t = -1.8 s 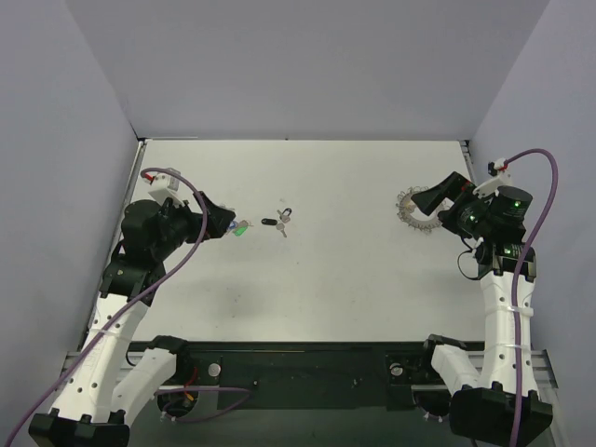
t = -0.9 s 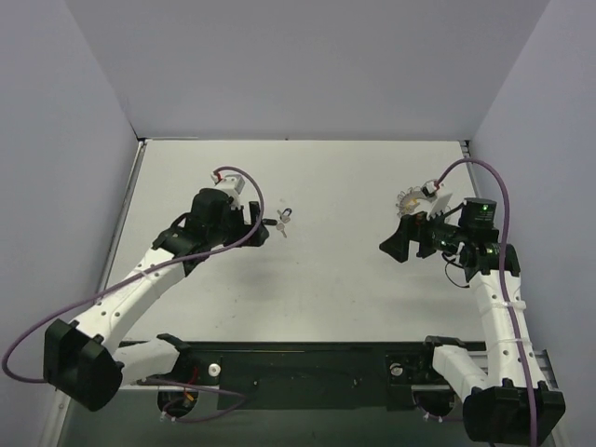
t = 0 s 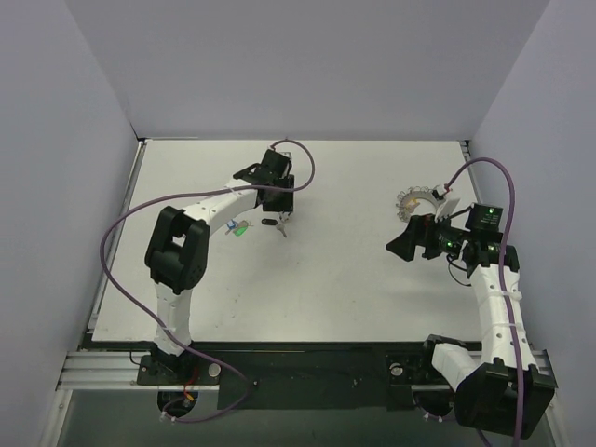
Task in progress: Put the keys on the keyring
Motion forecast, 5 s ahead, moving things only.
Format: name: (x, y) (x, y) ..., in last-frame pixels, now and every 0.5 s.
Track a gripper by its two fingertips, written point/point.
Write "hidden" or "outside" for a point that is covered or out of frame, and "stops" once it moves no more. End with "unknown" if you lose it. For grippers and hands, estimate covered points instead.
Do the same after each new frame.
robot's left gripper: (279, 211)/(291, 211) (278, 212)/(288, 211) (271, 213)/(286, 212) (206, 190)/(232, 183) (185, 223)/(216, 220) stops
robot's right gripper: (388, 246)/(411, 239) (388, 246)/(411, 240) (386, 249)/(409, 242) (335, 239)/(354, 225) (283, 224)/(295, 219) (279, 217)/(287, 215) (280, 220)/(286, 218) (280, 220)/(285, 218) (281, 220)/(286, 219) (282, 215)/(287, 214) (281, 215)/(286, 214)

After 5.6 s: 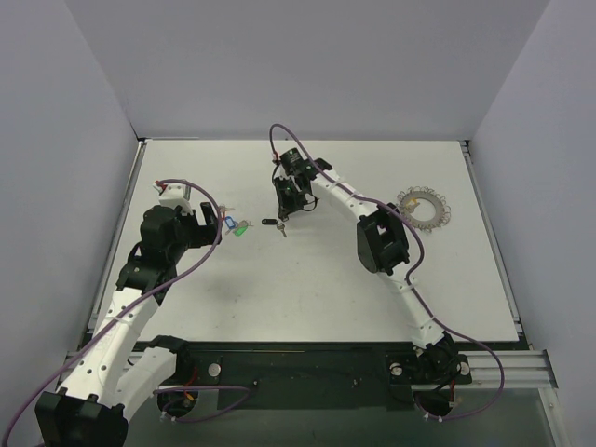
silver key with black tag: (284, 216) (284, 218) (314, 213) (387, 254) (429, 301) (423, 289) (415, 277) (407, 269) stops
robot's left gripper: (190, 223)/(220, 222) (190, 223)/(220, 222) (191, 221)/(221, 221) (198, 217)/(227, 219) (203, 217)/(231, 221) stops
robot's right gripper: (281, 216)/(285, 215) (281, 217)/(283, 217) (315, 208)/(317, 207) (397, 257)/(399, 256) (431, 304)/(433, 303) (422, 284)/(424, 284) (406, 268)/(408, 268) (401, 264)/(404, 263) (395, 264)/(400, 261) (398, 263)/(406, 262) (398, 265)/(405, 264)

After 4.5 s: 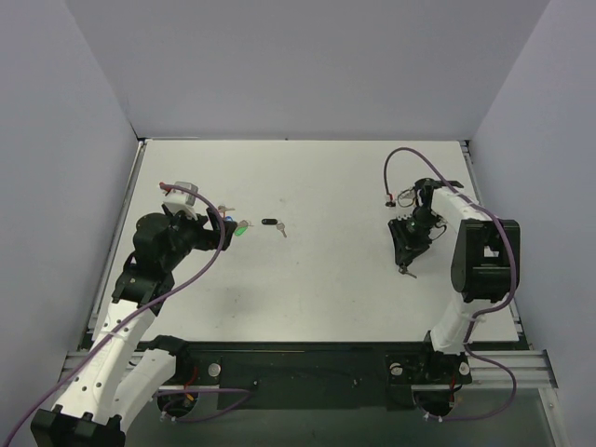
silver key with black tag: (407, 268) (407, 268) (407, 268) (407, 268) (406, 268) (405, 267) (399, 253) (394, 245) (399, 256) (414, 275) (411, 275)
robot's left gripper: (207, 218)/(235, 223) (208, 218)/(235, 223) (208, 218)/(235, 223) (208, 218)/(236, 223) (208, 218)/(236, 223) (208, 218)/(236, 224) (209, 218)/(236, 224) (214, 216)/(240, 225) (218, 218)/(243, 227) stops
robot's right gripper: (398, 264)/(406, 262) (398, 265)/(405, 263) (402, 264)/(408, 263) (400, 263)/(403, 263) (400, 262)/(403, 262) (398, 264)/(400, 263) (397, 245)/(399, 245) (401, 243)/(403, 241) (400, 255)/(402, 253) (415, 271)/(417, 269) (415, 279)/(416, 277)

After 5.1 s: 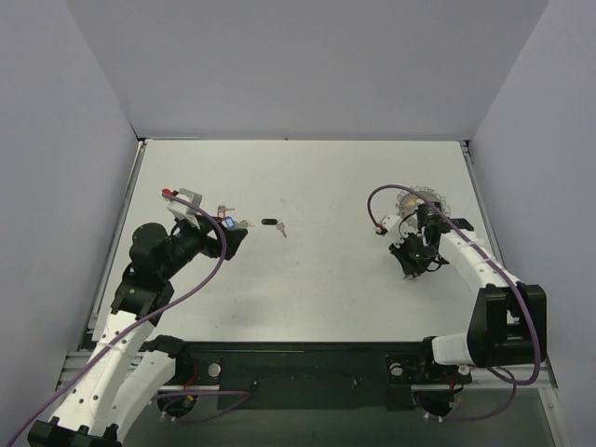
silver key with black tag: (410, 274) (403, 263) (399, 259) stops
robot's right gripper: (406, 273)/(408, 271) (395, 258)/(397, 256) (390, 251)/(392, 250) (390, 250)/(391, 248) (388, 250)/(390, 249) (391, 247)/(393, 246) (391, 248)/(399, 246) (389, 229)/(400, 225) (390, 242)/(399, 238) (391, 245)/(398, 242) (392, 249)/(397, 247)

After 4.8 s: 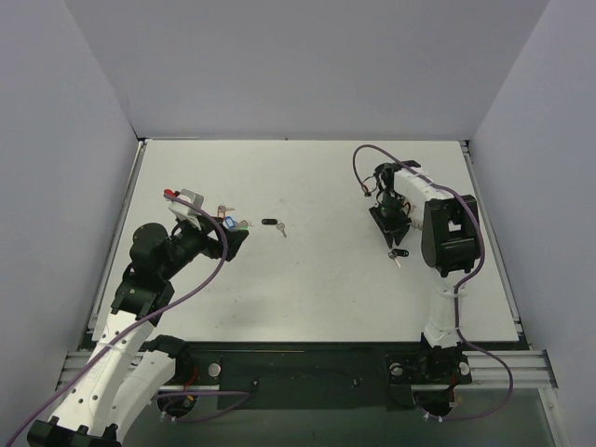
robot's right gripper: (391, 247)/(397, 245) (393, 248)/(396, 247) (394, 250)/(396, 249) (393, 250)/(395, 249) (393, 247)/(395, 246) (389, 248)/(398, 246) (400, 235)/(413, 232) (405, 231)/(429, 223) (387, 236)/(397, 232) (390, 249)/(396, 246) (391, 250)/(395, 248)

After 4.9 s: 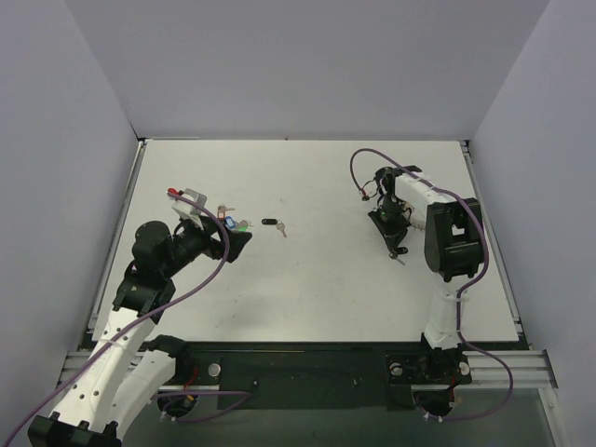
robot's right gripper: (391, 250)/(395, 249) (392, 249)/(394, 248) (393, 252)/(395, 251) (393, 251)/(395, 250) (393, 250)/(396, 250) (391, 250)/(400, 248) (404, 223)/(429, 216) (416, 229)/(435, 231) (439, 219)/(447, 221) (437, 218)/(444, 219) (445, 222)/(452, 221)

